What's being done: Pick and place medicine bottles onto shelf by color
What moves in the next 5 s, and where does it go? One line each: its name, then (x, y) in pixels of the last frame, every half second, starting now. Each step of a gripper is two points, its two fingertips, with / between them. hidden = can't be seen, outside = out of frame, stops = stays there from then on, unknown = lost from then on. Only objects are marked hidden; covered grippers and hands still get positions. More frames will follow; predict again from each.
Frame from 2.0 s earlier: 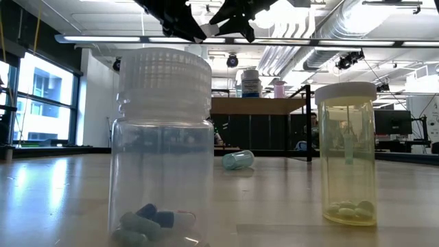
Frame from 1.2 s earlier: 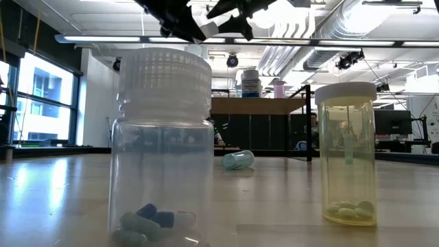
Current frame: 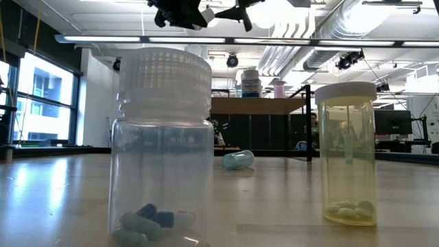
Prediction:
small white bottle: (204, 19) (204, 19) (206, 12) (206, 13) (208, 17) (212, 28) (208, 60) (213, 70) (217, 80) (221, 86) (221, 86)
robot's left gripper: (199, 28)/(205, 26) (199, 27)/(206, 25) (202, 21)/(208, 19) (202, 21)/(208, 19) (202, 23)/(210, 21) (193, 39)/(202, 37) (179, 42)/(188, 41) (170, 43)/(179, 43) (167, 39)/(177, 39) stops
robot's right gripper: outside/(212, 16) (207, 6)/(214, 21) (204, 1)/(211, 16) (205, 4)/(209, 12) (206, 7)/(210, 15) (210, 18)/(214, 25) (204, 52)/(209, 56) (208, 74)/(212, 77) (213, 80)/(218, 82) (214, 81)/(221, 84) (213, 72)/(221, 75)

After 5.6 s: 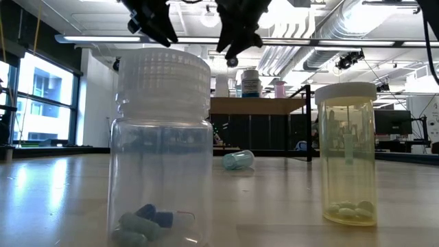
robot's left gripper: (169, 46)/(176, 43) (170, 43)/(177, 40) (173, 42)/(180, 37) (179, 29)/(185, 19) outside outside outside outside (225, 38)/outside (223, 113)/(199, 85) (219, 151)/(200, 145)
robot's right gripper: (218, 54)/(226, 60) (240, 49)/(247, 57) (284, 52)/(292, 61) (298, 44)/(308, 55) (302, 31)/(313, 45) (301, 32)/(313, 45) (302, 35)/(313, 49) stops

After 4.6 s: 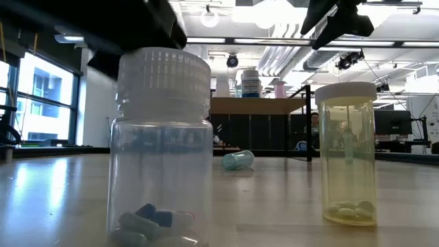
clear bottle with capsules: (162, 155) (155, 156) (190, 122) (216, 89) (211, 60) (204, 39) (193, 58) (198, 75) (199, 83) (195, 85) (194, 85)
robot's left gripper: (222, 133)/(194, 115) (217, 152)/(201, 148) (230, 138)/(226, 129) (239, 84)/(240, 76) (231, 46)/(233, 41) (208, 36)/(211, 34) (191, 58)/(197, 55) (198, 70)/(206, 68) (197, 78)/(205, 77) (191, 82)/(199, 81) (190, 82)/(201, 81)
robot's right gripper: (303, 37)/(314, 50) (303, 37)/(314, 50) (302, 39)/(313, 52) (299, 58)/(311, 68) (289, 49)/(301, 62) (271, 37)/(283, 47) (264, 20)/(274, 28) outside/(280, 4) (279, 6)/(287, 10) stops

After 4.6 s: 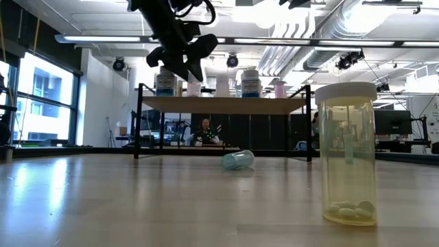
robot's left gripper: (191, 82)/(199, 81) (189, 81)/(202, 81) (195, 78)/(209, 76) (201, 58)/(214, 57) (199, 42)/(211, 40) (188, 39)/(199, 35) (188, 64)/(200, 59) (197, 51)/(209, 42) stops
robot's right gripper: (279, 6)/(288, 10) (280, 7)/(288, 11) (288, 7)/(296, 11) (301, 15)/(310, 18) (319, 28)/(328, 30) (332, 39)/(343, 44) (342, 66)/(356, 70) (345, 98)/(361, 102) (342, 121)/(356, 125) (341, 129)/(353, 132) (341, 139)/(353, 140)

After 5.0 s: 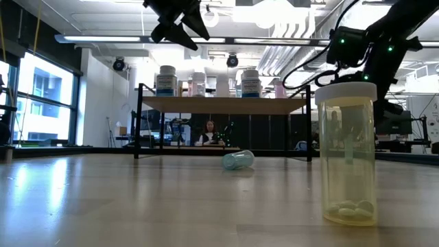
slim teal pill bottle: (348, 148) (348, 148) (353, 137) (333, 103) (313, 70) (295, 48) (284, 69) (278, 78) (275, 80) (275, 81) (276, 84)
robot's right gripper: (341, 139)/(353, 140) (342, 139)/(348, 140) (349, 132)/(355, 134) (344, 99)/(350, 101) (319, 44)/(324, 47) (291, 39)/(294, 41) (280, 61)/(282, 63) (272, 72)/(276, 74) (270, 72)/(275, 74) (270, 72)/(275, 74) (270, 77)/(275, 79)

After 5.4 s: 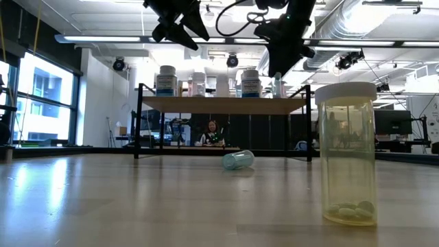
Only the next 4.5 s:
robot's left gripper: (197, 49)/(208, 42) (197, 49)/(208, 42) (199, 49)/(209, 40) (199, 48)/(209, 40) (192, 49)/(204, 39) (193, 56)/(207, 44) (201, 99)/(221, 90) (215, 135)/(238, 129) (211, 168)/(232, 169) (218, 165)/(232, 169)
robot's right gripper: (271, 78)/(276, 80) (270, 78)/(278, 80) (270, 78)/(278, 80) (270, 75)/(278, 77) (268, 65)/(276, 67) (270, 41)/(278, 45) (268, 22)/(276, 28) (273, 24)/(280, 30) stops

